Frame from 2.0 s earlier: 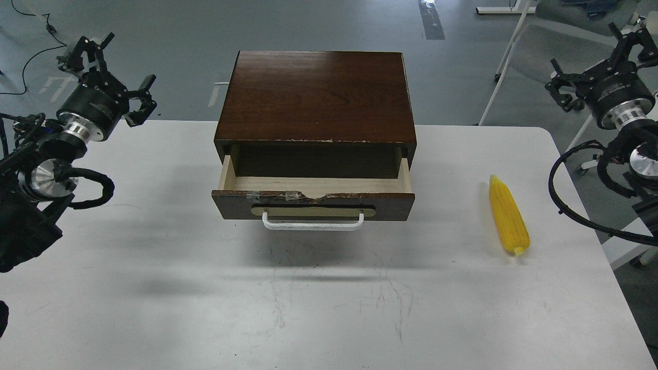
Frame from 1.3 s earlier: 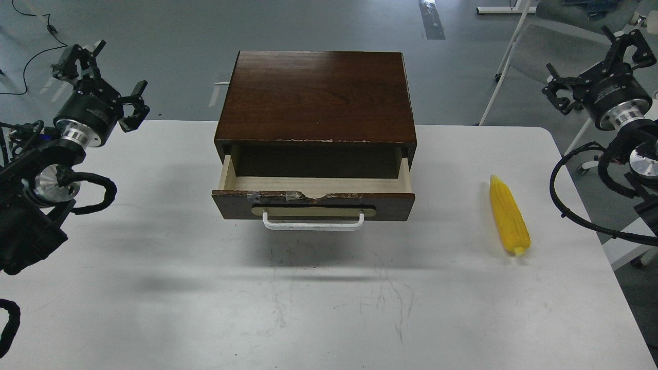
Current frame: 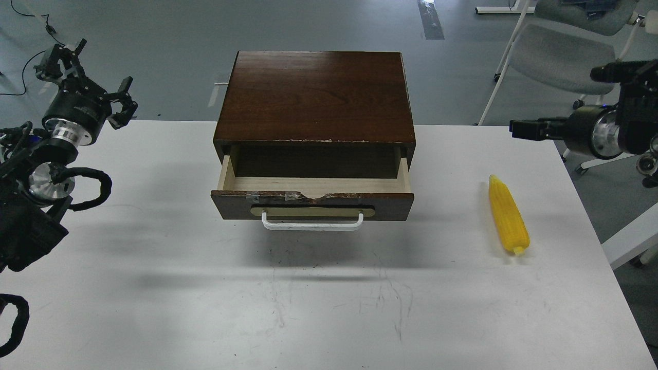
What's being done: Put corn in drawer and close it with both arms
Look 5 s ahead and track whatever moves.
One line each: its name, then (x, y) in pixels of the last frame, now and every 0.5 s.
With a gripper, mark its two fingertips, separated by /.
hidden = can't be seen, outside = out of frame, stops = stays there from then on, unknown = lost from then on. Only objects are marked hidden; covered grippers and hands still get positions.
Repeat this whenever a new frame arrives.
yellow corn cob: (509, 216) (509, 216) (508, 216) (512, 191) (528, 63) (358, 64) (306, 160) (309, 165) (309, 186) stops
robot's left gripper: (73, 41)/(119, 74) (65, 41)/(111, 75) (65, 41)/(111, 75) (49, 38)/(96, 73) (29, 28)/(79, 64) (38, 28)/(87, 65) (26, 24)/(76, 61) (23, 26)/(74, 63) (10, 20)/(60, 56) outside (259, 40)/(259, 40)
robot's right gripper: (509, 141)/(550, 139) (500, 200)/(535, 199) (491, 208)/(512, 207) (505, 192)/(509, 192) (529, 23)/(533, 21) (356, 81)/(358, 74) (316, 171)/(316, 154) (316, 186)/(317, 147) (306, 129)/(322, 78) outside outside

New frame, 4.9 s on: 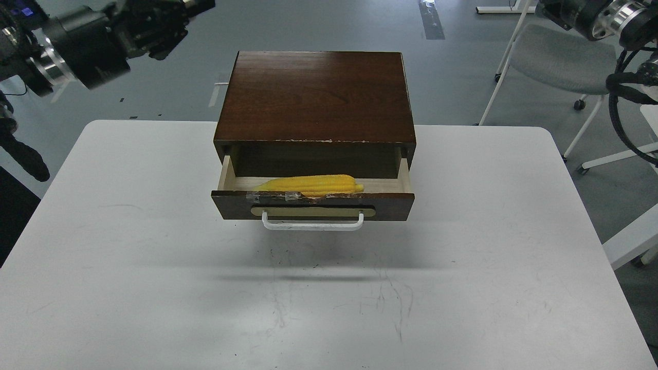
yellow corn cob: (309, 186) (309, 186) (309, 186) (309, 185) (308, 181) (307, 177) (307, 165) hidden hidden hidden hidden
wooden drawer with white handle: (314, 187) (314, 187) (314, 187) (313, 187) (313, 184) (312, 180) (311, 172) (313, 163) (314, 158) stops
robot's left gripper: outside (318, 190)/(318, 190) (311, 251)/(311, 251) (301, 254)/(301, 254) (289, 230)/(289, 230) (283, 220)/(283, 220) (272, 203)/(272, 203) (278, 192)/(278, 192) (278, 186)/(278, 186) (282, 179)/(282, 179) (284, 179)/(284, 179)
robot's right gripper: outside outside/(567, 26) (626, 3)/(570, 41) (633, 6)/(576, 44) (631, 6)/(575, 45) (629, 7)/(573, 46) (628, 7)/(572, 47) (622, 9)/(568, 49) stops

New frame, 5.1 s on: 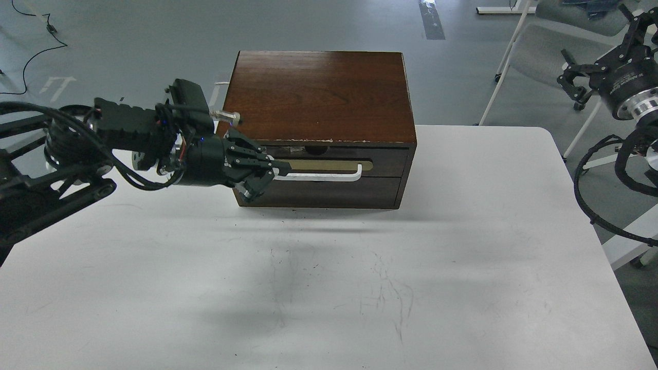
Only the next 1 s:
robot's left gripper: (289, 147)/(289, 146) outside outside/(65, 12)
robot's right gripper: (621, 8)/(567, 48) outside/(583, 34) outside/(594, 34)

